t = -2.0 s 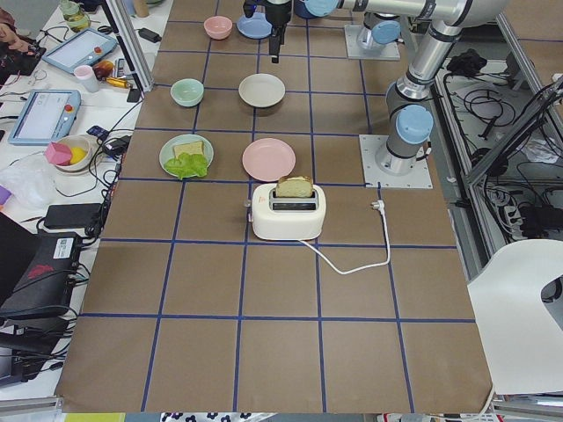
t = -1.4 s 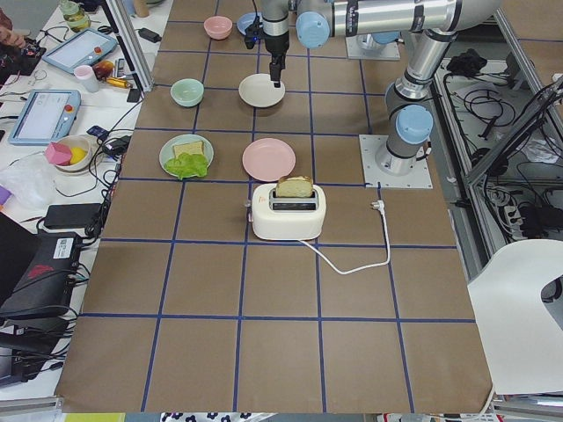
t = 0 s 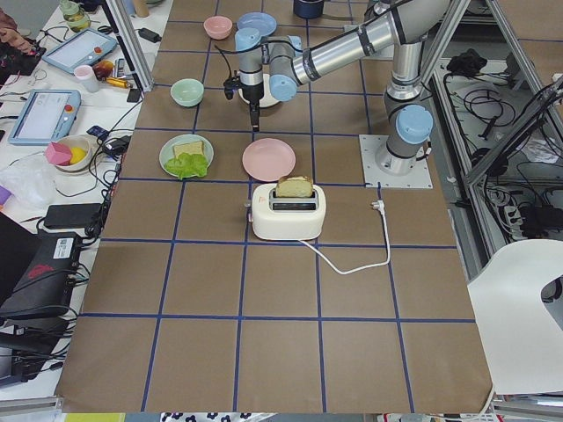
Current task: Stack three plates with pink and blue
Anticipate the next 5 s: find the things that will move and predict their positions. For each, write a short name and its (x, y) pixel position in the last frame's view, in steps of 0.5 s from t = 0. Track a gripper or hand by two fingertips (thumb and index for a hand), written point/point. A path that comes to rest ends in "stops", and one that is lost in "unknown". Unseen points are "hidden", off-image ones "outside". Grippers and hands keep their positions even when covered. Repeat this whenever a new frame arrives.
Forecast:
pink plate: (268, 159) (268, 159) (268, 159) (268, 159) (268, 159) (268, 159) (268, 159) (268, 159) (266, 160) (261, 162) (254, 149)
person's hand: (25, 41)/(26, 48) (23, 42)/(25, 49) (22, 42)/(24, 50) (20, 42)/(23, 50) (19, 41)/(21, 48) (18, 40)/(19, 47) outside outside (24, 30)/(22, 38) (37, 32)/(35, 42) (38, 33)/(35, 42)
robot's left gripper: (257, 131)/(258, 117) (259, 137)/(259, 125) (259, 144)/(260, 134) (260, 143)/(260, 139) (259, 141)/(259, 141) (259, 140)/(259, 140) (259, 140)/(259, 139) (261, 144)/(261, 139) (262, 146)/(261, 141) (260, 143)/(260, 142) (256, 132)/(256, 131)

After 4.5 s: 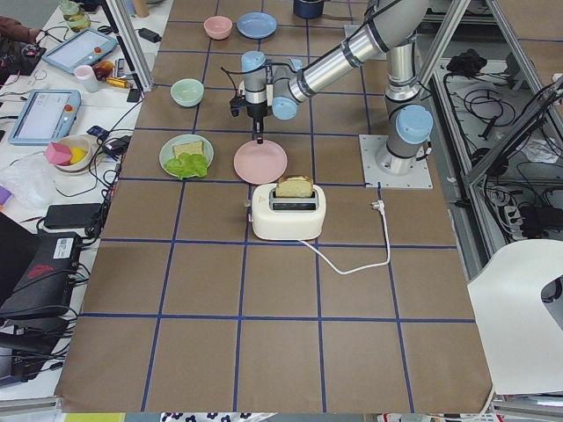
pink plate: (260, 162) (254, 148) (248, 134) (247, 132) (246, 129) (246, 128) (245, 128) (245, 127) (244, 114) (245, 102) (252, 91)
robot's left gripper: (260, 143)/(260, 142) (256, 131)/(256, 130) (253, 118)/(253, 117) (252, 114)/(252, 113) (252, 114)/(252, 113) (251, 113)/(251, 113) (251, 112)/(251, 112) (250, 110)/(250, 110) (248, 101)/(248, 101) (249, 87)/(249, 86) (259, 71)/(259, 71)

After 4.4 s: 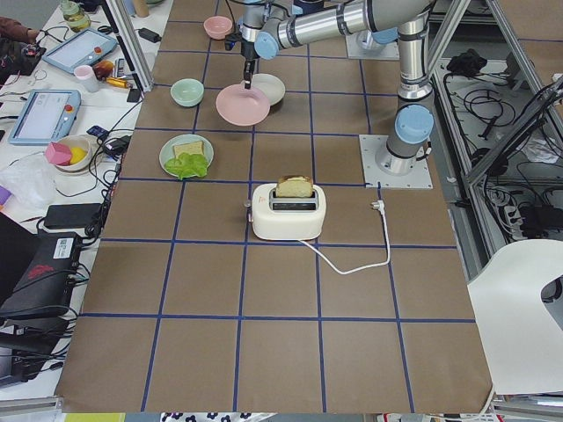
pink plate: (243, 105) (251, 94) (258, 83) (265, 83) (267, 85) (266, 85) (264, 86) stops
robot's left gripper: (247, 90)/(248, 90) (256, 74)/(256, 73) (265, 67)/(265, 67) (269, 71)/(270, 70) (272, 72)/(272, 71) (270, 72)/(270, 72) (267, 72)/(267, 72) (266, 73)/(266, 73) (263, 71)/(266, 64) (257, 60)/(262, 51) (251, 55)/(256, 44)

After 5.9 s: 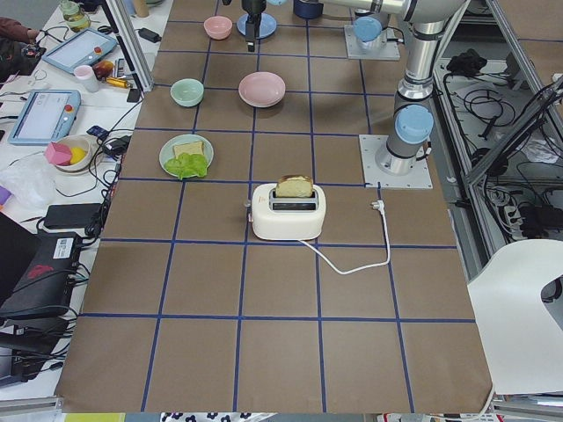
blue plate: (256, 25) (256, 25) (256, 25) (256, 25) (254, 25) (252, 29) (249, 34) (246, 39) (249, 64) (253, 74) (256, 80)
robot's left gripper: (251, 53)/(255, 39) (259, 52)/(263, 37) (268, 51)/(273, 36) (278, 57)/(284, 40) (287, 61)/(292, 43) (286, 65)/(287, 46) (287, 70)/(287, 51) (284, 72)/(284, 53) (280, 72)/(280, 53) (277, 72)/(278, 53) (275, 74)/(275, 56)
robot's right gripper: outside (252, 1)/outside (255, 12)/(256, 5) (257, 16)/(257, 12) (256, 15)/(256, 14) (251, 12)/(251, 12) (248, 14)/(248, 14) (247, 26)/(247, 25) (251, 48)/(251, 48) (260, 67)/(260, 66) (262, 71)/(263, 70)

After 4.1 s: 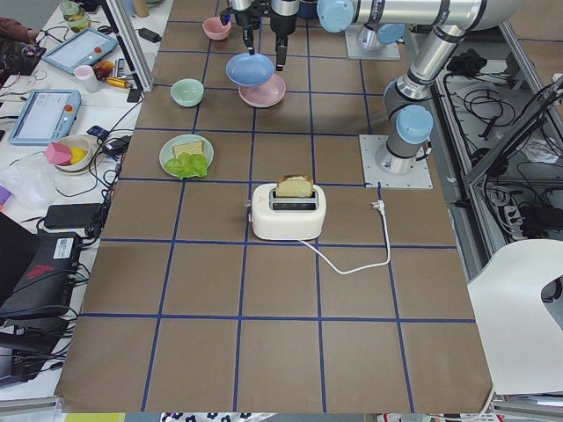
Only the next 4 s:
blue plate: (250, 69) (253, 75) (257, 81) (261, 87) stops
robot's right gripper: (253, 54)/(253, 53) (261, 68)/(261, 68) (262, 71)/(263, 70) (260, 69)/(261, 62) (252, 45)/(254, 34) outside outside stops

